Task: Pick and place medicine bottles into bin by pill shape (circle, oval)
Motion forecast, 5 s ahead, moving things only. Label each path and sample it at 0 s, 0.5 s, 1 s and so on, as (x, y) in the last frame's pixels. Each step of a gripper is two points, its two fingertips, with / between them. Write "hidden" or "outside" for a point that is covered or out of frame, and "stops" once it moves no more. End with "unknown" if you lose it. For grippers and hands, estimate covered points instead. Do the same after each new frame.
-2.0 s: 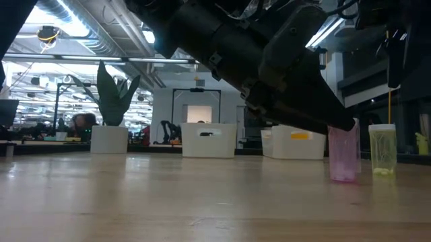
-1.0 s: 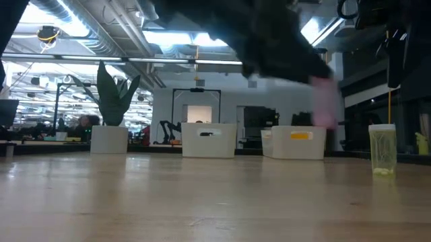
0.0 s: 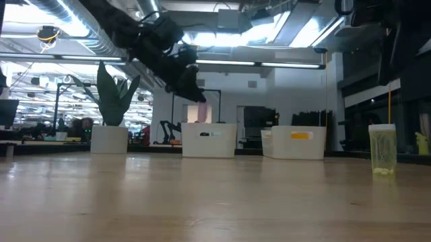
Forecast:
pink pill bottle: (203, 111) (202, 130) (203, 136) hidden hidden hidden hidden hidden hidden hidden hidden
robot's left gripper: (204, 102)/(206, 102) (204, 121)/(207, 121) (204, 128)/(207, 128) (203, 133)/(206, 133) (203, 132)/(207, 133) (208, 123)/(213, 124) (235, 76)/(240, 73) (250, 57)/(255, 51) (252, 53)/(257, 45) stops
robot's right gripper: (402, 70)/(389, 87) (398, 68)/(387, 86) (398, 68)/(387, 86) (397, 68)/(386, 86) (398, 68)/(386, 86) (398, 69)/(387, 86) (415, 67)/(400, 87) outside outside outside outside

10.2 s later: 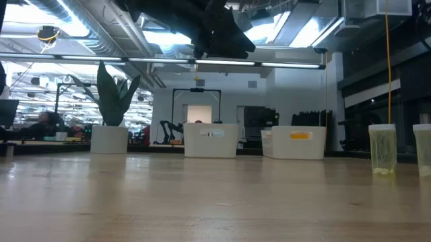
yellow pill bottle with white cap: (383, 150) (383, 150) (383, 150) (383, 150) (382, 150) (381, 150) (378, 150) (372, 150) stops
yellow pill bottle with white cap: (428, 151) (427, 151) (427, 151) (417, 151) (409, 150) (407, 150) (404, 150) (388, 150) (365, 149) (341, 149) (324, 148)
robot's right gripper: outside outside outside outside (428, 163)/(428, 163) outside (430, 185)/(430, 185) (407, 180)/(407, 180) (377, 176)/(377, 176) (350, 170)/(350, 170) (330, 165)/(330, 165)

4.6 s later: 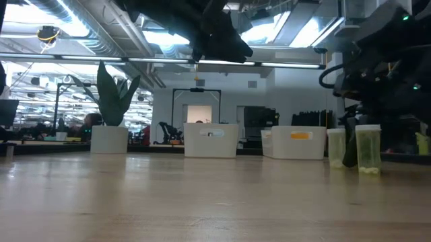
yellow pill bottle with white cap: (337, 149) (321, 148) (308, 148) (294, 151) (279, 153) (267, 155) stops
robot's left gripper: (245, 61)/(251, 55) (245, 61)/(251, 55) (245, 61)/(251, 56) (245, 61)/(251, 56) (245, 61)/(251, 56) (244, 71)/(252, 63) (268, 103)/(274, 101) (262, 113)/(270, 112) (256, 142)/(263, 142) (258, 145)/(264, 146) (252, 154)/(257, 156)
robot's right gripper: (347, 170)/(347, 170) (328, 165)/(328, 164) (315, 160)/(315, 160) (304, 153)/(304, 153) (305, 155)/(305, 155) (289, 114)/(289, 114) (327, 65)/(327, 65) (342, 57)/(342, 57) (342, 58)/(342, 59) (345, 78)/(345, 78) (345, 79)/(345, 79)

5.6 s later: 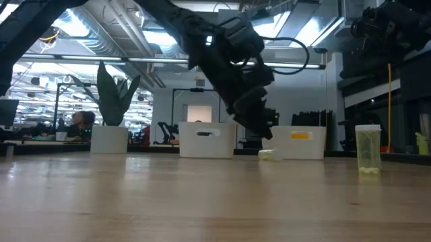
robot's left gripper: (264, 137)/(270, 139) (276, 121)/(286, 118) (275, 123)/(284, 121) (225, 140)/(230, 141) (190, 150)/(194, 153) (219, 124)/(225, 125) (203, 104)/(203, 105) (173, 76)/(172, 77) (162, 81)/(166, 80) (168, 79)/(173, 78) (168, 79)/(173, 78)
robot's right gripper: (345, 79)/(345, 79) (345, 79)/(345, 80) (345, 80)/(345, 80) (346, 80)/(346, 80) (346, 80)/(346, 80) (346, 80)/(346, 80) (336, 74)/(335, 79) (377, 82)/(369, 100) (410, 127)/(389, 143) (393, 147)/(367, 149) (362, 143)/(340, 144)

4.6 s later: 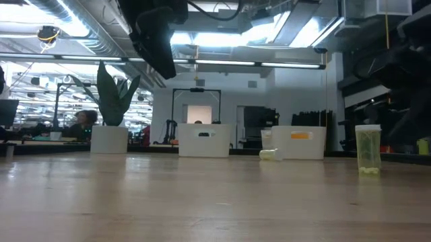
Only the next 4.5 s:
yellow pill bottle with white cap: (368, 150) (364, 149) (312, 108) (241, 74) (209, 109) (209, 116) hidden hidden hidden hidden
robot's left gripper: (168, 79)/(173, 78) (168, 79)/(173, 78) (169, 79)/(173, 78) (170, 75)/(174, 74) (174, 72)/(179, 71) (175, 72)/(181, 70) (175, 72)/(181, 70) (176, 71)/(182, 69) (176, 72)/(182, 69) (179, 70)/(186, 67)
robot's right gripper: (390, 149)/(364, 151) (353, 141)/(335, 141) (295, 92)/(290, 92) (234, 67)/(237, 69) (200, 103)/(203, 104) (202, 107)/(206, 108) (201, 108)/(208, 110) (234, 67)/(239, 74) (375, 59)/(367, 74) outside

